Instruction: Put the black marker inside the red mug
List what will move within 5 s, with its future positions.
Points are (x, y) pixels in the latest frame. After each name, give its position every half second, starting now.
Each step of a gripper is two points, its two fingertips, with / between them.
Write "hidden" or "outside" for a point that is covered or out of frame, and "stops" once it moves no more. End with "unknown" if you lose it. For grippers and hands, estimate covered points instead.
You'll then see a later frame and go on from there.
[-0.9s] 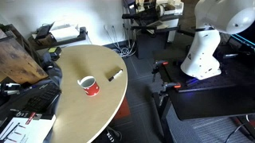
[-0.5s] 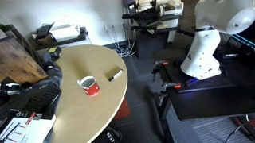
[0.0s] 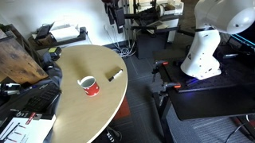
black and white marker: (116, 75) (116, 75) (116, 75) (116, 75) (116, 75) (114, 75) (111, 75) (108, 74) (102, 71) (96, 72) (84, 75)
gripper: (112, 24)/(120, 32) (110, 52)/(121, 59) (111, 56)/(122, 62) (107, 65)/(117, 69) (104, 71)/(113, 75) (111, 76)/(119, 79) (115, 80)/(117, 81) (109, 80)/(111, 81) (97, 71)/(100, 71) (93, 72)/(96, 73) (82, 75)/(85, 75)

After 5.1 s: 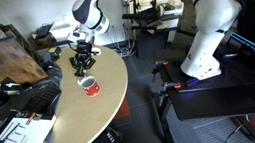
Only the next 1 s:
black and white marker: (81, 76) (83, 84) (84, 86)
gripper: (79, 77)/(82, 77) (75, 79)/(81, 80) (74, 74)/(86, 76)

